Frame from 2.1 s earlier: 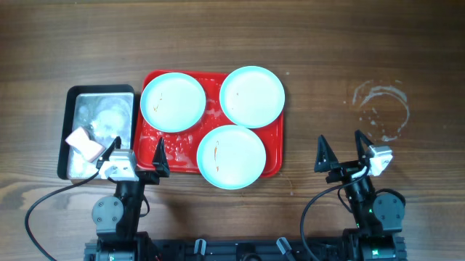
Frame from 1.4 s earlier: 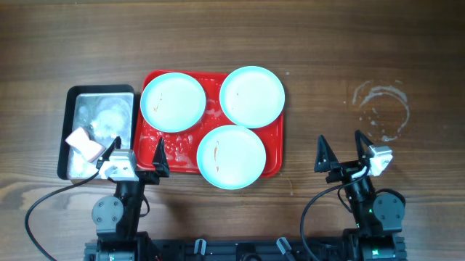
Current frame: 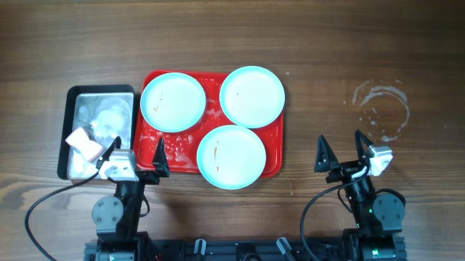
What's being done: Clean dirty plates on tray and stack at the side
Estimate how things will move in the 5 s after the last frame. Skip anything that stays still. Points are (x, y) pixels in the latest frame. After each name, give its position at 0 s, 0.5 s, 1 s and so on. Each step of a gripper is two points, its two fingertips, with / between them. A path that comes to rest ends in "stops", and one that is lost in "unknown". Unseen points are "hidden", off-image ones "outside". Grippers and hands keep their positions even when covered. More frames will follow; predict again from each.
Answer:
pink sponge: (84, 144) (84, 144) (84, 144) (84, 144) hidden (86, 145) (86, 145) (86, 145) (87, 145) (90, 144) (95, 141)
robot's left gripper: (119, 138)/(158, 139) (119, 138)/(158, 139) (113, 138)/(152, 137) (92, 128)/(137, 124) (87, 112)/(132, 101) (119, 109)/(156, 95) (66, 155)/(90, 122) (66, 153)/(89, 124) (77, 157)/(100, 130) (86, 144)/(91, 138) (88, 132)/(88, 132)
robot's right gripper: (321, 136)/(356, 131) (321, 136)/(356, 131) (318, 137)/(351, 129) (311, 139)/(343, 123) (309, 101)/(342, 92) (289, 78)/(314, 83) (234, 100)/(267, 96) (214, 109)/(247, 103) (215, 112)/(249, 105) (216, 112)/(250, 106) (207, 95)/(240, 93)

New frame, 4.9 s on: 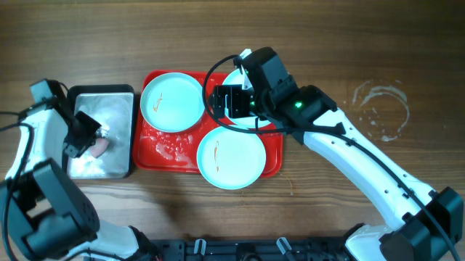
pink sponge: (94, 145) (98, 132) (105, 127) (108, 125) (108, 125) (134, 117) (161, 123) (165, 133) (160, 130) (167, 129) (186, 134)
pale turquoise plate: (173, 102) (173, 102) (173, 102) (173, 102) (171, 115) (174, 123) (175, 123) (175, 122) (173, 120) (176, 120) (178, 121)
robot's left gripper: (91, 144)/(91, 144) (93, 124)/(93, 124) (104, 118)/(104, 118) (100, 116)/(100, 116) (100, 116)/(100, 116) (125, 107)/(126, 107) (157, 113)/(157, 113) (166, 129)/(166, 129) (152, 120)/(152, 120) (160, 122)/(160, 122) (196, 125)/(196, 125)
robot's right gripper: (211, 102)/(245, 98) (194, 103)/(219, 105) (195, 109)/(208, 109) (197, 109)/(207, 110) (205, 116)/(205, 116) (207, 119)/(207, 119) (207, 118)/(207, 118) (207, 118)/(207, 118) (205, 117)/(206, 117) (209, 115)/(209, 115) (212, 113)/(212, 113)

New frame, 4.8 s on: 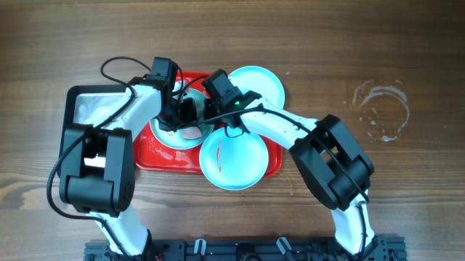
pink sponge: (190, 131) (182, 139) (159, 130) (154, 132) (158, 136) (171, 141) (185, 144) (177, 135) (169, 129) (175, 117) (170, 121)
pale turquoise plate: (182, 119) (173, 123) (171, 123) (173, 123) (177, 125) (181, 125) (182, 125) (179, 111) (176, 111) stops
robot's left gripper: (193, 125)/(193, 125) (177, 133)/(178, 133) (149, 123)/(149, 123) (145, 132)/(145, 132) (156, 129)/(156, 129) (165, 137)/(165, 137) (191, 142)/(191, 142) (174, 127)/(174, 127) (159, 116)/(159, 116) (178, 122)/(178, 122) (167, 117)/(167, 117)
robot's right gripper: (212, 113)/(212, 113) (204, 118)/(205, 118) (203, 118)/(203, 118) (201, 120)/(202, 120) (207, 115)/(208, 115) (210, 115)/(210, 115) (210, 114)/(210, 114) (207, 113)/(207, 113) stops

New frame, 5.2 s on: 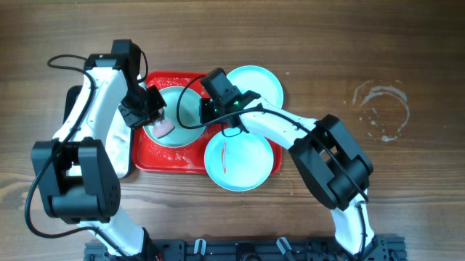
pink sponge: (163, 128) (169, 144) (176, 130) (180, 126) (183, 123) (182, 121) (174, 119) (177, 118) (182, 137) (161, 137) (152, 128)
pale turquoise plate: (175, 117) (176, 117) (176, 113) (176, 114) (176, 116) (176, 116) (175, 115) (175, 115) (170, 125) (170, 124) (185, 113)
robot's left gripper: (159, 122)/(159, 122) (166, 138)/(166, 138) (175, 125)/(175, 125) (169, 117)/(169, 117) (162, 119)/(162, 119) (194, 118)/(194, 118) (148, 124)/(148, 124) (178, 109)/(178, 109) (183, 130)/(183, 129) (158, 132)/(158, 132) (135, 107)/(135, 107)

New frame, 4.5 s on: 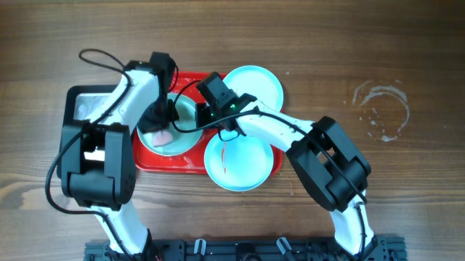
pink sponge: (161, 137) (152, 128) (143, 118) (138, 112) stops
pale turquoise plate: (170, 124) (185, 113) (199, 101) (208, 86) (208, 67) (215, 64) (214, 65) (210, 66) (208, 69) (207, 67) (209, 57)
robot's left gripper: (158, 132)/(158, 132) (135, 107)/(135, 107) (131, 110)/(131, 110) (137, 103)/(137, 103) stops
robot's right gripper: (202, 118)/(202, 118) (203, 118)/(203, 118) (232, 101)/(233, 101) (232, 81)/(232, 81) (230, 69)/(231, 69) (232, 63)/(232, 63) (228, 63)/(229, 63) (225, 62)/(225, 62) (223, 62)/(223, 62) (220, 63)/(221, 63) (222, 54)/(222, 54)

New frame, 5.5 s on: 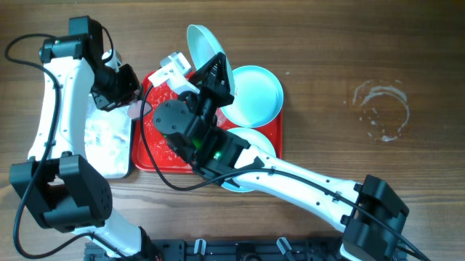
pale turquoise plate: (210, 62) (201, 78) (211, 109) (295, 85) (357, 82) (384, 108) (384, 110) stops
robot's right gripper: (221, 54)/(222, 54) (211, 70)/(211, 70) (232, 87)/(232, 87) (323, 69)/(323, 69) (400, 103)/(400, 103) (413, 128)/(413, 128) (400, 112)/(417, 133) (334, 110)/(357, 123) (283, 134)/(301, 139) (270, 157)/(283, 160) (264, 163)/(276, 166)

